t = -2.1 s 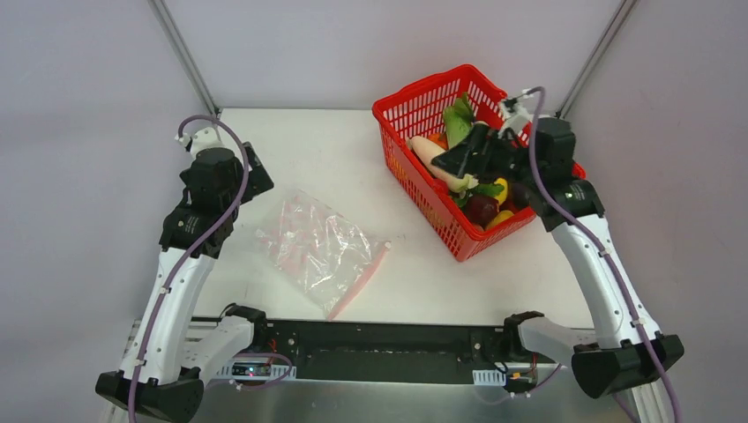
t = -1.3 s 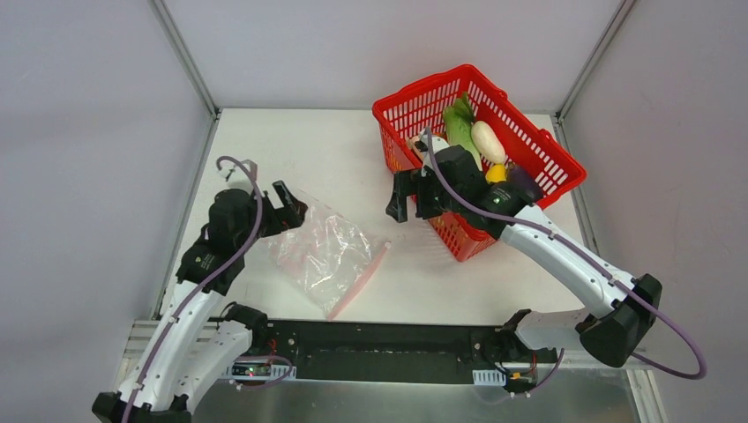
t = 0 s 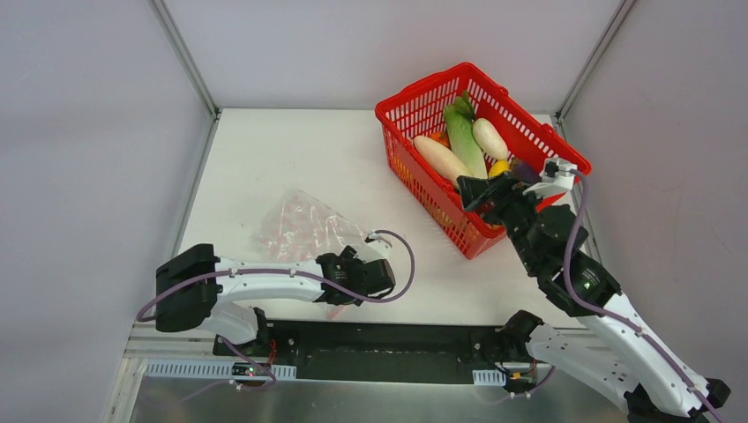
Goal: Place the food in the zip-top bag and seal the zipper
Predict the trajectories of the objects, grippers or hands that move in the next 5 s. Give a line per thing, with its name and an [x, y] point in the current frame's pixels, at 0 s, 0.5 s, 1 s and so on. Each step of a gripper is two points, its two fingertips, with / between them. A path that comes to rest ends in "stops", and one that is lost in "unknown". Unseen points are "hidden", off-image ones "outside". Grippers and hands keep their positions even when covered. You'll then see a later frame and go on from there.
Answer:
clear zip-top bag: [320, 251] [316, 242] [319, 225] [312, 212] [319, 212] [321, 213] [324, 215] [320, 214] stops
robot's left gripper: [340, 275]/[355, 286] [344, 277]/[344, 277] [337, 248]/[337, 248] [323, 235]/[323, 235] [333, 230]/[333, 230] [332, 232]/[332, 232] [324, 232]/[341, 235] [316, 232]/[316, 232] [307, 217]/[307, 217] [295, 227]/[318, 225] [317, 224]/[328, 225]
robot's right gripper: [460, 176]/[486, 183] [467, 175]/[486, 181] [441, 184]/[460, 187] [375, 208]/[389, 209] [352, 224]/[363, 224] [348, 216]/[351, 216] [345, 216]/[345, 216] [350, 218]/[350, 218] [360, 213]/[360, 213] [358, 219]/[358, 219] [356, 224]/[356, 224]

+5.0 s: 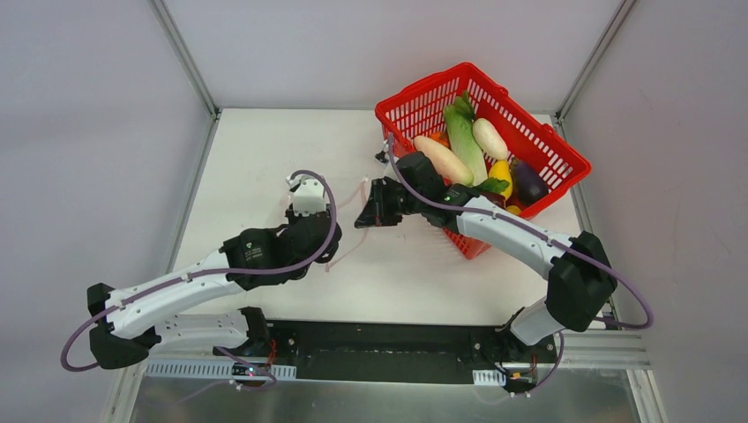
clear zip-top bag: [318, 217] [318, 219] [318, 222] [313, 221] [306, 222] stops
dark purple eggplant: [527, 181] [527, 181] [527, 181] [527, 181] hidden [527, 181] hidden hidden hidden [508, 174] [508, 176]
robot's left gripper: [317, 224]/[327, 225] [320, 226]/[325, 227] [323, 228]/[328, 228] [324, 227]/[324, 227] [310, 227]/[310, 227] [314, 229]/[314, 229] [318, 231]/[318, 231] stops
robot's right gripper: [356, 224]/[356, 224] [357, 225]/[357, 225] [356, 227]/[356, 227] [353, 225]/[360, 224] [369, 197]/[391, 191] [457, 108]/[475, 113] [448, 117]/[463, 120] [446, 121]/[469, 122] [460, 120]/[461, 120] [467, 97]/[468, 97] [471, 123]/[473, 123]

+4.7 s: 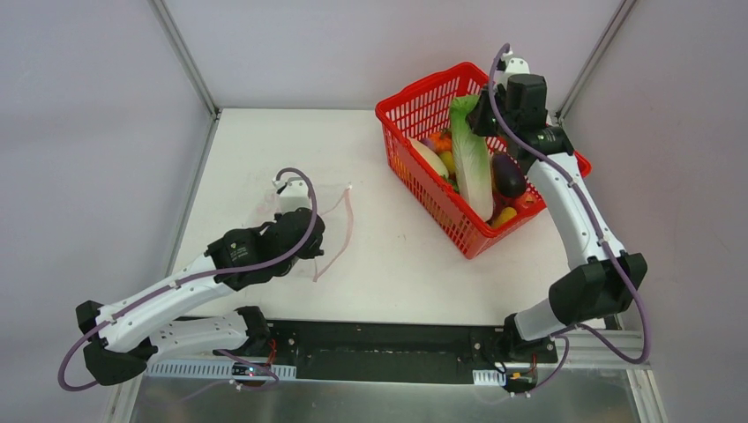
clear zip-top bag: [303, 227] [312, 227] [328, 227] [343, 226] [355, 226] [356, 223] [359, 220] [359, 222] [356, 221] [358, 223] [366, 225]
green napa cabbage: [471, 155] [474, 139] [460, 126] [423, 147] [396, 158] [393, 173] [391, 183] [382, 195] [370, 218] [370, 233] [377, 250]
robot's left gripper: [316, 233]/[316, 233] [324, 235]/[324, 235] [341, 231]/[341, 231] [370, 227]/[370, 227] [376, 226]/[376, 226] [366, 222]/[366, 222] [363, 217]/[363, 217] [354, 210]/[354, 210] [345, 211]/[345, 211] [348, 217]/[348, 217] [354, 220]/[354, 220]
robot's right gripper: [470, 116]/[471, 116] [478, 109]/[479, 109] [482, 84]/[483, 84] [440, 108]/[441, 108] [405, 122]/[405, 122] [401, 144]/[402, 144] [406, 158]/[406, 158] [399, 168]/[399, 167] [388, 211]/[393, 204] [388, 220]/[402, 204] [385, 236]/[402, 219]

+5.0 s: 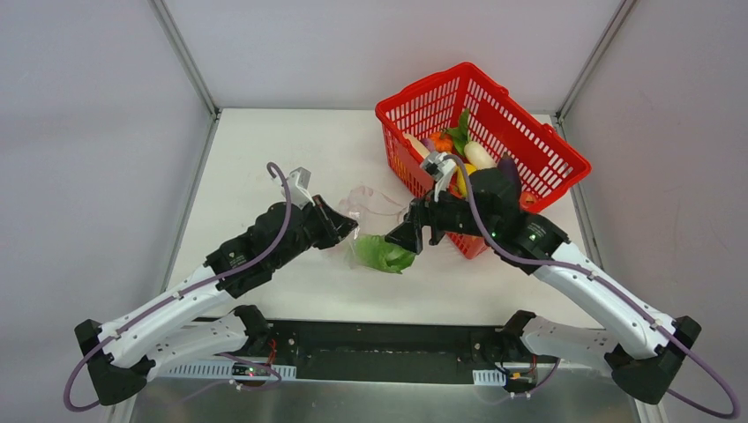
clear zip-top bag: [367, 226] [365, 224] [363, 223] [360, 222] [359, 227] [354, 224] [352, 219] [335, 243] [327, 248] stops
green napa cabbage: [378, 251] [373, 255] [369, 251] [367, 251] [366, 240] [359, 231] [360, 210] [341, 236] [336, 242] stops
robot's left gripper: [354, 221]/[354, 221] [361, 223]/[361, 223] [365, 228]/[365, 228] [365, 228]/[365, 228] [359, 238]/[359, 238] [377, 233]/[377, 233] [352, 243]/[352, 243] [335, 278]/[335, 278] [347, 274]/[347, 274] [354, 272]/[354, 272] [342, 272]/[342, 272]
robot's right gripper: [386, 236]/[403, 219] [382, 260]/[395, 239] [373, 269]/[393, 249] [373, 265]/[381, 257] [378, 251]/[378, 251] [367, 243]/[367, 243] [378, 228]/[378, 228] [357, 260]/[357, 259] [361, 261]/[373, 255] [364, 280]/[364, 280] [354, 288]/[354, 288]

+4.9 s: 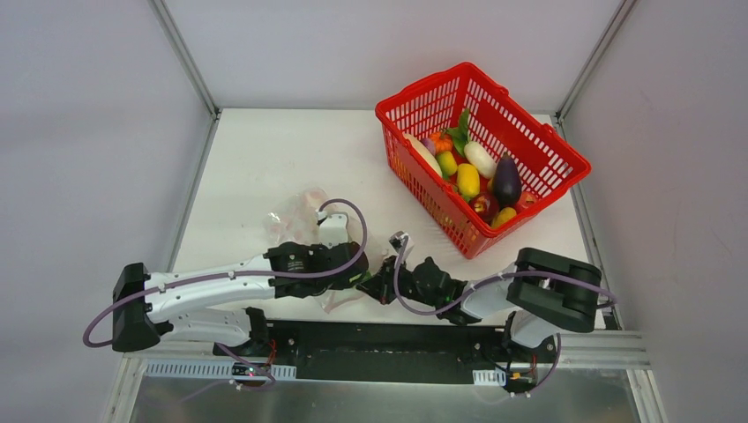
robot's left gripper: [344, 272]/[344, 272] [339, 275]/[339, 275] [344, 277]/[344, 277] [338, 280]/[338, 280] [352, 283]/[352, 283] [361, 272]/[361, 272] [363, 273]/[363, 273] [362, 273]/[362, 273] [354, 262]/[354, 262] [367, 265]/[367, 265] [370, 261]/[370, 261]
robot's right gripper: [357, 285]/[357, 285] [344, 291]/[344, 291] [335, 289]/[335, 289] [365, 257]/[365, 257] [361, 249]/[361, 249] [371, 270]/[371, 270] [366, 273]/[366, 273] [370, 247]/[370, 247] [370, 271]/[371, 271] [425, 208]/[426, 208] [479, 132]/[490, 137]

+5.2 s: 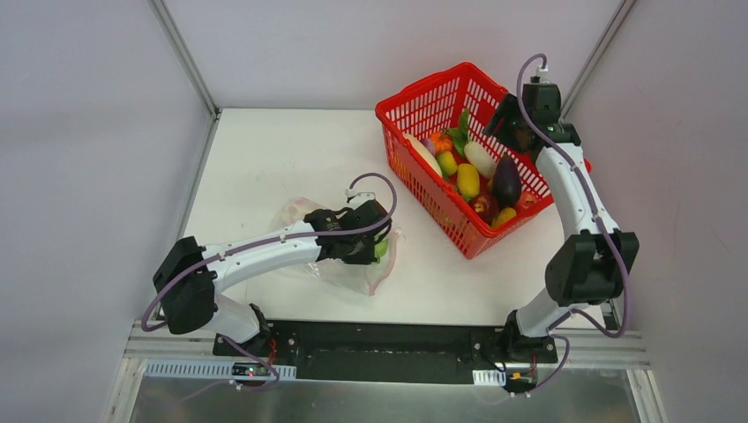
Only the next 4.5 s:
clear zip-top bag: [339, 244] [337, 243] [336, 243] [335, 243] [334, 242] [331, 241] [324, 241] [317, 241] stops
green napa cabbage: [338, 233] [338, 233] [337, 233] [337, 233] [336, 233] [334, 233] [329, 233] [325, 232] stops
dark purple eggplant: [506, 180] [506, 181] [505, 182] [501, 177] [489, 155] [452, 165] [421, 226] [393, 277] [377, 278] [368, 282]
robot's left gripper: [368, 258]/[368, 258] [370, 257]/[370, 257] [368, 259]/[368, 259] [367, 257]/[367, 257] [364, 257]/[364, 257] [361, 255]/[361, 255] [354, 250]/[354, 250] [345, 252]/[345, 252] [347, 257]/[347, 257] [350, 262]/[350, 262]
robot's right gripper: [485, 130]/[504, 140] [490, 158]/[516, 167] [496, 166]/[524, 176] [499, 172]/[516, 179] [491, 143]/[507, 154] [448, 158]/[458, 162] [399, 243]/[409, 238] [385, 279]/[398, 271] [369, 277]/[382, 268] [357, 282]/[368, 271]

